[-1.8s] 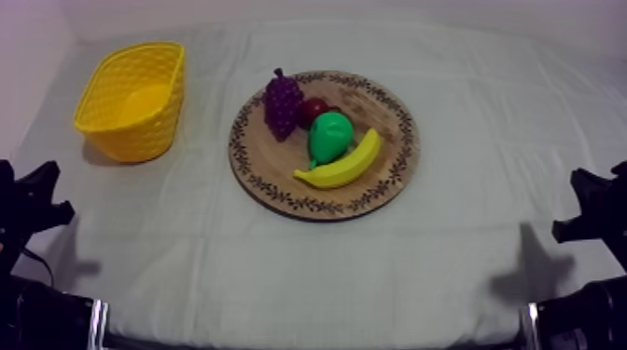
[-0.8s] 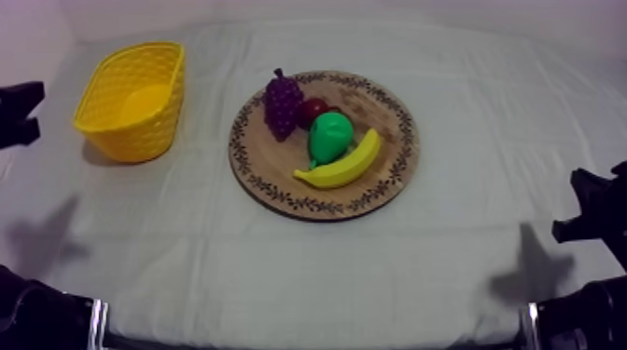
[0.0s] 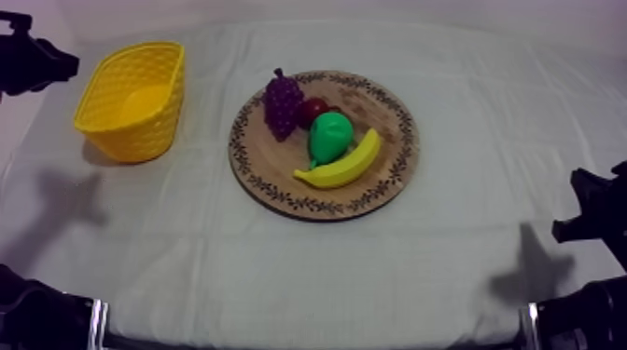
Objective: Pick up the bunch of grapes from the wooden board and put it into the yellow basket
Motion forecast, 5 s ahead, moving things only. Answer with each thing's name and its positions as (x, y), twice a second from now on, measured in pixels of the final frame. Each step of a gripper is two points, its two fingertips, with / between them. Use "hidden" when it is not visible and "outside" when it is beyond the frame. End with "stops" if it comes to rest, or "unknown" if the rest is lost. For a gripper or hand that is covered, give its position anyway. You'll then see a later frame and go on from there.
robot's left gripper: (69, 76)/(69, 76) (104, 75)/(104, 75) (151, 36)/(151, 36) (220, 23)/(220, 23) (257, 36)/(257, 36) (259, 46)/(259, 46) (252, 52)/(275, 52) (237, 62)/(295, 62) (241, 78)/(299, 76) (253, 99)/(309, 95) (256, 108)/(310, 102)

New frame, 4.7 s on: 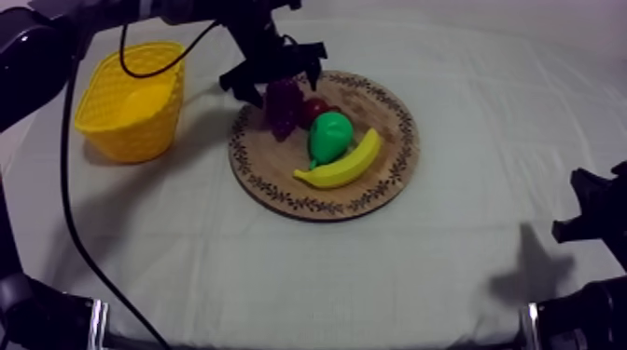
purple bunch of grapes: (283, 105) (283, 106) (283, 107) (288, 104) (292, 102) (273, 72) (171, 97) (103, 107) (111, 74) (131, 90) (137, 102)
robot's left gripper: (256, 103)/(311, 98) (257, 111)/(310, 106) (259, 112)/(310, 108) (267, 107)/(306, 105) (271, 101)/(311, 101) (248, 75)/(295, 73) (153, 99)/(197, 91) (84, 119)/(123, 107) (93, 85)/(131, 71) (117, 104)/(152, 93) (108, 96)/(158, 83)

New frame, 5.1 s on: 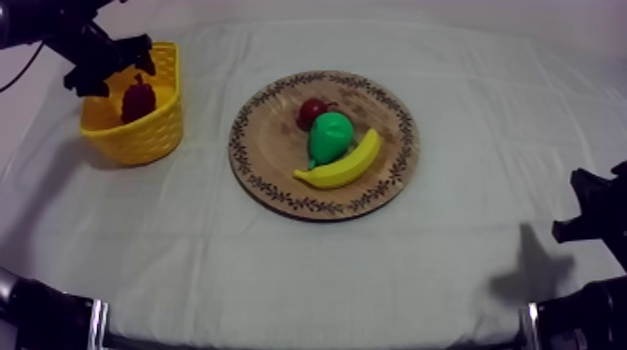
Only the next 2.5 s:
robot's left gripper: (107, 95)/(158, 82) (98, 93)/(144, 84) (79, 133)/(111, 132) (74, 185)/(86, 186) (71, 186)/(72, 186) (59, 173)/(59, 173)

